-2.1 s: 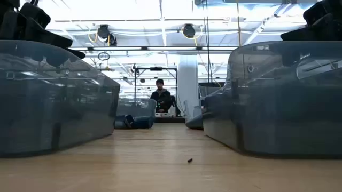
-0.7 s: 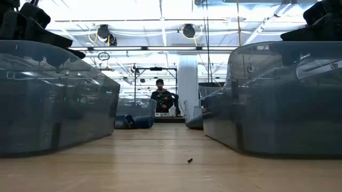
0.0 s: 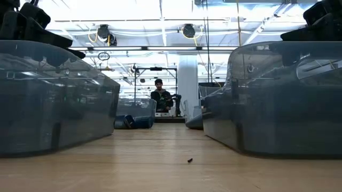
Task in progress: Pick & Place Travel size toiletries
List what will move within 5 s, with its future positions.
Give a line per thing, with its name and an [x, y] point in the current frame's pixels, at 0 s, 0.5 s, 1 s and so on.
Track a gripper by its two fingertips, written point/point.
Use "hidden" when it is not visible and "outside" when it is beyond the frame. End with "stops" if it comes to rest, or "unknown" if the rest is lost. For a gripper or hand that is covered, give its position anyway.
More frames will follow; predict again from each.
robot's right gripper: [274, 57]/[265, 63] [274, 56]/[265, 63] [273, 44]/[265, 57] [287, 7]/[272, 23] outside/[272, 12] outside outside outside outside [321, 109]/[321, 109] [290, 93]/[290, 93]

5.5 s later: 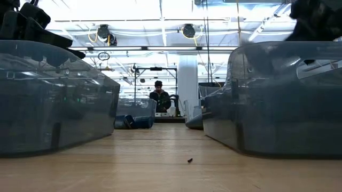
dark round toiletry in clear wrap: [262, 59] [259, 45] [257, 32] [255, 27] [258, 53] [261, 82] [270, 126] [271, 134] stops
robot's right gripper: [262, 56]/[262, 56] outside [253, 4]/[253, 4] [247, 41]/[247, 41] [258, 72]/[258, 72] [256, 71]/[256, 72] [288, 46]/[282, 59] outside outside outside outside

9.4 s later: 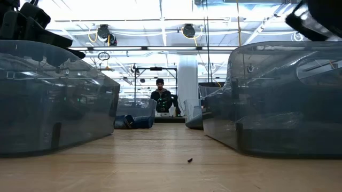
round mirror in clear wrap: [336, 10] [290, 11] [256, 33] [255, 53] [255, 63] [256, 67] [257, 68] [260, 71] [261, 72] [261, 74] [268, 116]
robot's right gripper: outside outside [229, 23]/[229, 23] [232, 48]/[232, 48] [231, 58]/[231, 58] [234, 62]/[234, 62] [235, 63]/[235, 63] [237, 67]/[237, 67] [237, 67]/[237, 67] [238, 67]/[237, 67] [239, 61]/[234, 70]

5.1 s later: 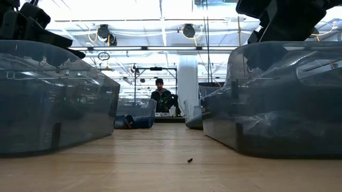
robot's right gripper: [240, 60]/[234, 70] outside/[246, 5] [329, 27]/[323, 37] outside/[336, 113] outside outside outside outside outside outside outside

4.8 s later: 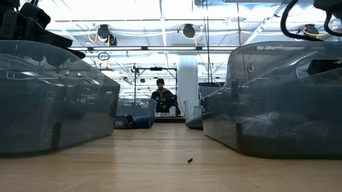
round hairbrush in clear wrap: hidden hidden hidden [332, 37] hidden hidden hidden hidden [230, 28] [237, 44] [244, 61]
robot's right gripper: outside outside outside outside outside outside outside outside [224, 39]/[224, 39] [242, 76]/[242, 76] [244, 81]/[244, 81]

